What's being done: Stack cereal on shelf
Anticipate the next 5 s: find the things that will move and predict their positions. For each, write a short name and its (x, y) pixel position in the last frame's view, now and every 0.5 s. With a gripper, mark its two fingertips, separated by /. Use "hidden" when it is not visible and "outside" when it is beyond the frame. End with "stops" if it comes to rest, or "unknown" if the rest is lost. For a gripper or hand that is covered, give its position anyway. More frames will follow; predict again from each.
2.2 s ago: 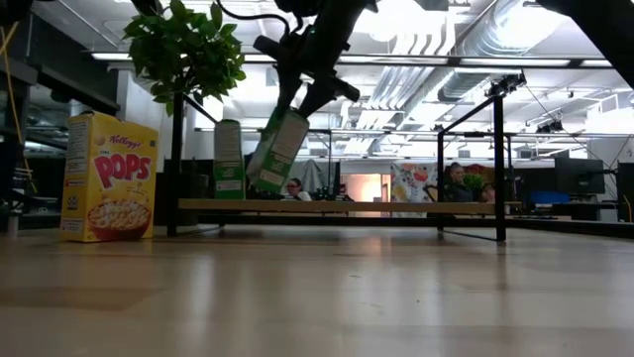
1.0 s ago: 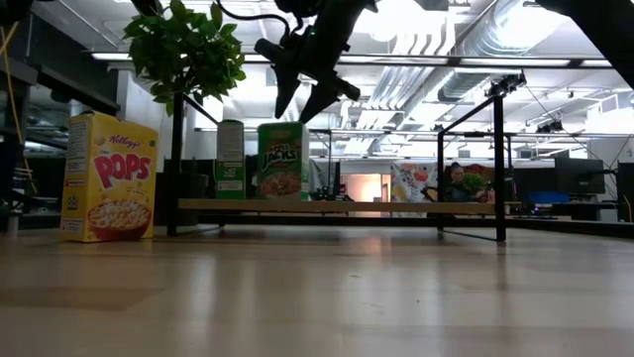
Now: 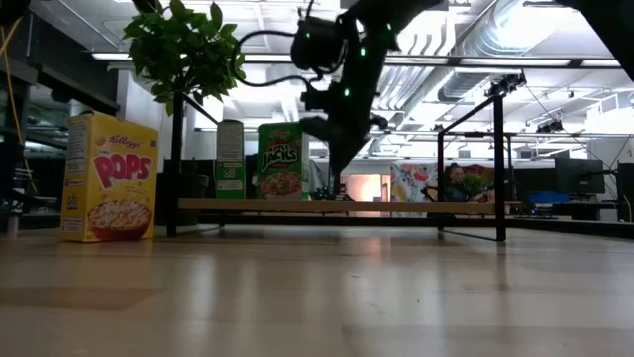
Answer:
green Apple Jacks cereal box: (283, 161) (283, 161) (280, 160) (275, 158) stops
robot's right gripper: (333, 175)/(334, 174) (311, 161)/(311, 161) (303, 157)/(303, 157) (296, 152)/(296, 152) (287, 142)/(287, 142) (283, 148)/(283, 148) (279, 148)/(279, 148) (270, 142)/(270, 142) (268, 145)/(268, 145) (284, 103)/(284, 103) (352, 69)/(352, 69)

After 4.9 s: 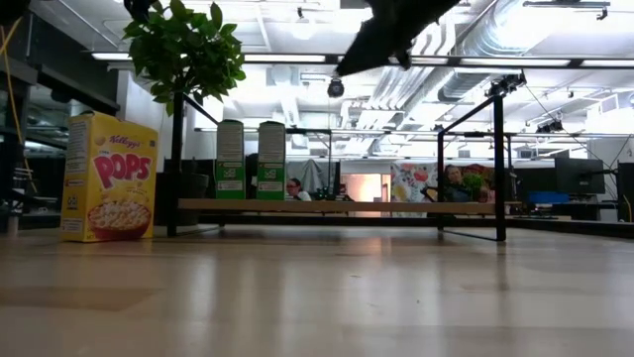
robot's right gripper: (338, 73)/(338, 73) (376, 72)/(376, 72) (376, 72)/(376, 72) (376, 72)/(376, 72) (376, 72)/(376, 72) (376, 72)/(376, 72) (362, 57)/(362, 57) outside/(390, 14) outside outside outside

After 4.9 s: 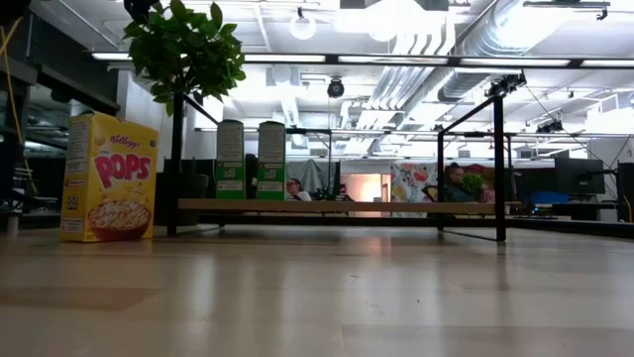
blue Frosted Flakes cereal box: hidden hidden hidden hidden (386, 38) (417, 122) (426, 162) stops
robot's right gripper: outside outside outside outside (383, 5)/(400, 16) (422, 119)/(441, 118) (416, 147)/(435, 147) (414, 147)/(434, 147) (414, 147)/(434, 147) (409, 147)/(436, 146) (414, 138)/(442, 138)

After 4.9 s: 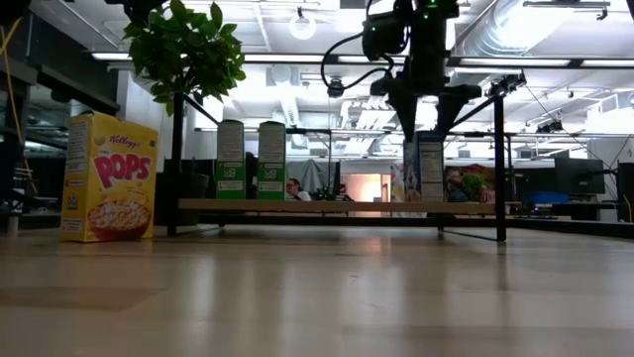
robot's right gripper: (409, 144)/(438, 145) (412, 97)/(438, 98) (491, 77)/(506, 80) (488, 15)/(490, 55) (463, 15)/(464, 48) (452, 29)/(457, 57) stops

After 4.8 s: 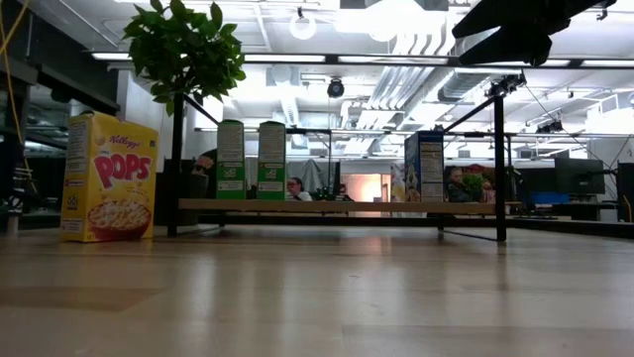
blue Frosted Flakes cereal box: hidden hidden hidden (257, 23) (358, 80) (371, 125) (383, 150) (387, 162) stops
robot's left gripper: outside outside outside outside (340, 49)/(358, 38) (365, 117)/(385, 111) (370, 124)/(389, 118) (373, 133)/(394, 126) (368, 114)/(392, 105) (337, 99)/(343, 100) (341, 153)/(341, 153)

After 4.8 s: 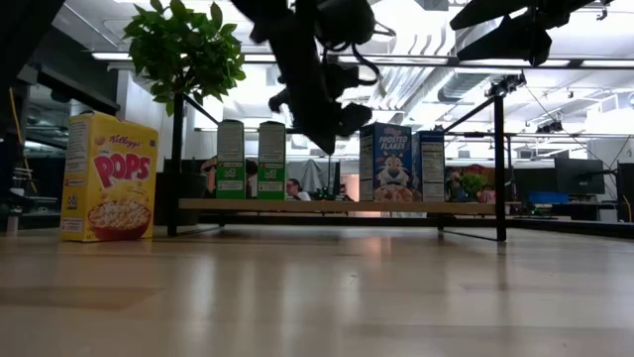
robot's left gripper: (332, 150)/(333, 150) (350, 160)/(350, 160) (366, 160)/(366, 160) (386, 144)/(386, 144) (367, 140)/(367, 140) (366, 153)/(366, 153) (371, 150)/(371, 150) (342, 37)/(342, 37) outside outside outside
robot's right gripper: (451, 26)/(457, 55) (451, 26)/(457, 55) (451, 26)/(457, 56) (451, 26)/(457, 56) (451, 28)/(457, 57) (451, 28)/(457, 57) (451, 28)/(457, 57) (422, 22)/(428, 45) (400, 116)/(400, 116) (400, 151)/(400, 151) (395, 154)/(395, 154)

